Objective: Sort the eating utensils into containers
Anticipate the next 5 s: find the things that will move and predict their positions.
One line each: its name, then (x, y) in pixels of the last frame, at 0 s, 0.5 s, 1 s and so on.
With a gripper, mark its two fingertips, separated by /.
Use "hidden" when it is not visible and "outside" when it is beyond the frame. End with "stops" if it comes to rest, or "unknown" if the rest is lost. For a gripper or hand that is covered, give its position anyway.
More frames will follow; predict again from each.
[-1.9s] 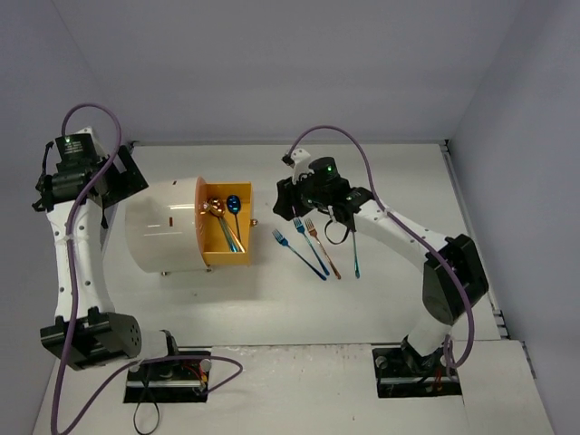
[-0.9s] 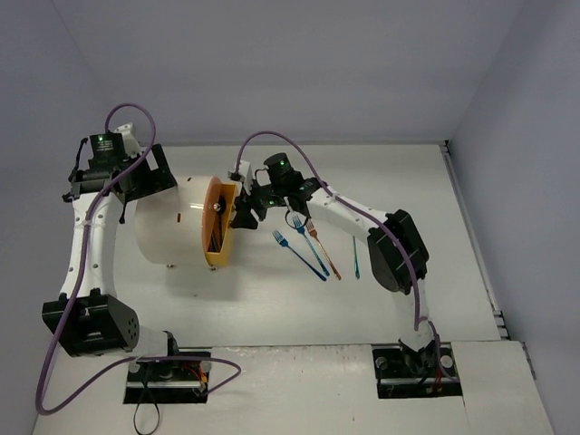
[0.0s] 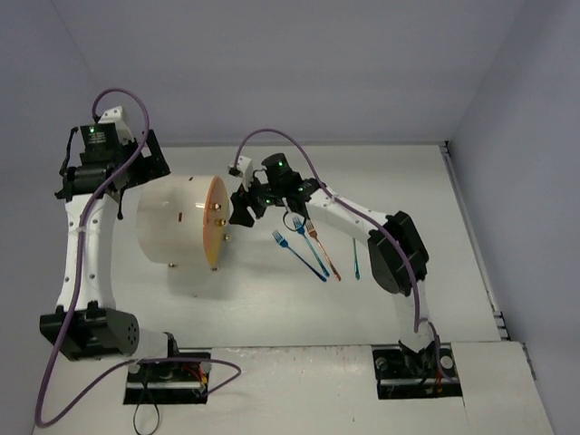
grey-green drawer: (202, 232) (202, 232) (202, 232) (200, 232) (206, 231) (236, 233) (242, 233) stops
blue fork: (299, 255) (299, 255) (299, 255) (299, 255) (299, 255) (299, 255) (299, 255) (299, 255) (299, 255) (285, 231) (264, 195)
robot's left gripper: (135, 177)/(169, 166) (159, 180)/(199, 183) (168, 196)/(206, 201) (168, 202)/(206, 204) (168, 203)/(206, 204) (168, 203)/(206, 204) (168, 202)/(206, 204) (167, 190)/(207, 191) (143, 196)/(186, 195) (133, 213)/(177, 212) (136, 212)/(179, 211)
robot's right gripper: (230, 220)/(238, 205) (241, 227)/(249, 214) (226, 241)/(233, 230) (222, 238)/(224, 234) (234, 237)/(236, 233) (259, 242)/(261, 238) (271, 238)/(276, 232) (296, 239)/(307, 229) (296, 261)/(306, 253) (304, 249)/(306, 248) (279, 200)/(282, 198)

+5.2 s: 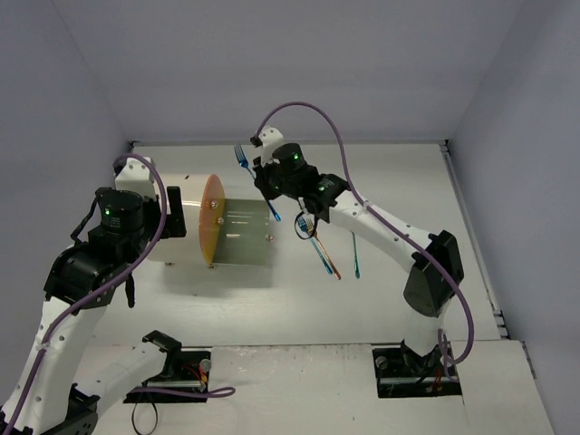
blue fork: (257, 183) (244, 221) (243, 230) (242, 237) (242, 242) stops
copper fork: (324, 248) (324, 248) (324, 248) (324, 248) (324, 248) (324, 248) (325, 248) (290, 230) (251, 210) (244, 226) (246, 238)
robot's right gripper: (256, 185)/(258, 184) (241, 222)/(244, 220) (244, 234)/(250, 230) (274, 207)/(287, 201) (327, 239)/(339, 236) (321, 244)/(331, 241) (320, 243)/(328, 241) (320, 226)/(322, 225) (237, 177)/(240, 176) (244, 221)/(249, 219) (281, 212)/(292, 207)

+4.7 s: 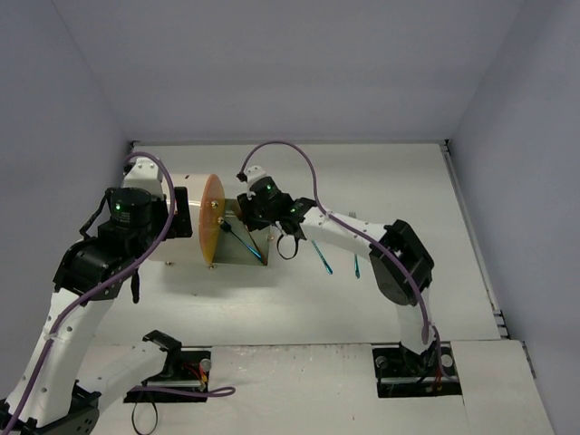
blue fork: (314, 244) (314, 244) (315, 244) (303, 228) (271, 212) (246, 216) (249, 226) (251, 235) (248, 238) (246, 239) (243, 241)
robot's right gripper: (244, 221)/(252, 217) (306, 220)/(318, 216) (310, 242)/(321, 238) (309, 233)/(311, 232) (250, 191)/(253, 190) (242, 212)/(244, 211) (249, 221)/(251, 220) (246, 230)/(248, 229) (242, 232)/(244, 231) (243, 236)/(246, 235) (235, 232)/(240, 229)

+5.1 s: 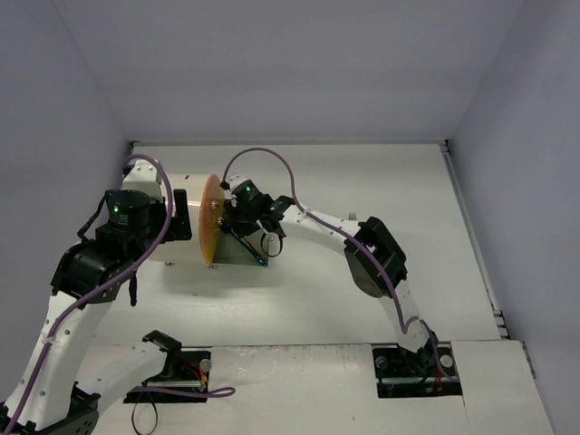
iridescent teal fork: (354, 246) (354, 246) (354, 246) (354, 245) (321, 223) (263, 216) (249, 230) (247, 238) (244, 240) stops
robot's left gripper: (143, 217)/(185, 216) (144, 217)/(186, 216) (145, 217)/(187, 217) (144, 218)/(186, 218) (145, 217)/(187, 218) (147, 217)/(188, 217) (146, 216)/(187, 216) (147, 215)/(189, 216) (146, 214)/(188, 214) (145, 210)/(187, 210) (136, 204)/(176, 197)
robot's right gripper: (235, 231)/(242, 227) (300, 206)/(311, 202) (353, 242)/(365, 242) (353, 244)/(358, 244) (335, 232)/(338, 231) (257, 204)/(259, 203) (245, 234)/(248, 233) (247, 240)/(249, 239) (240, 236)/(242, 235) (237, 228)/(247, 222) (307, 209)/(319, 203)

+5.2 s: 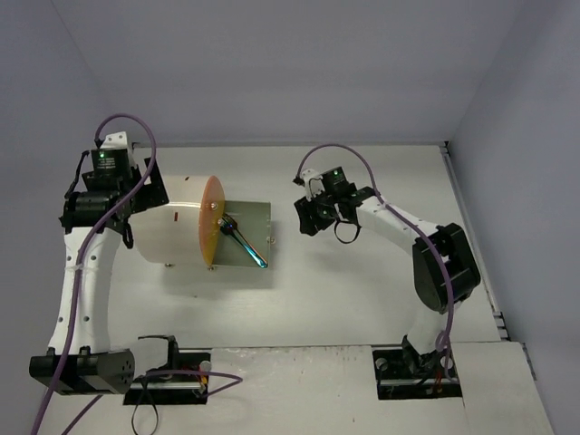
round cream drawer cabinet: (179, 220) (179, 220) (178, 214) (182, 212) stops
yellow drawer: (197, 224) (197, 224) (195, 219) (199, 218) (200, 217) stops
grey-green drawer: (242, 233) (242, 233) (240, 230) (232, 228) (230, 227) (230, 227) (220, 225) (203, 223) stops
blue fork: (242, 242) (242, 242) (239, 239) (229, 237) (227, 237) (227, 236) (227, 236) hidden hidden hidden hidden
copper fork: (245, 238) (245, 238) (241, 237) (232, 234) (230, 234) (230, 233) (230, 233) hidden hidden hidden hidden
blue fork: (243, 241) (243, 241) (239, 239) (230, 236) (228, 236) (228, 235) (228, 235) hidden hidden hidden hidden
iridescent teal fork: (243, 240) (243, 240) (239, 238) (230, 236) (228, 236) (228, 235) (228, 235) hidden hidden hidden hidden
robot's left gripper: (119, 204)/(158, 194) (134, 201)/(170, 193) (136, 195)/(171, 186) (141, 193)/(174, 183) (142, 193)/(174, 181) (142, 195)/(174, 183) (146, 201)/(177, 186) (146, 198)/(177, 184) (141, 194)/(173, 180) (122, 174)/(161, 165) (104, 221)/(150, 217)
robot's right gripper: (302, 229)/(312, 221) (284, 245)/(290, 235) (267, 240)/(273, 229) (233, 225)/(238, 213) (252, 218)/(260, 206) (270, 235)/(278, 225) (240, 234)/(247, 223) (226, 230)/(234, 220) (232, 230)/(240, 220) (307, 173)/(335, 160) (438, 183)/(487, 190)

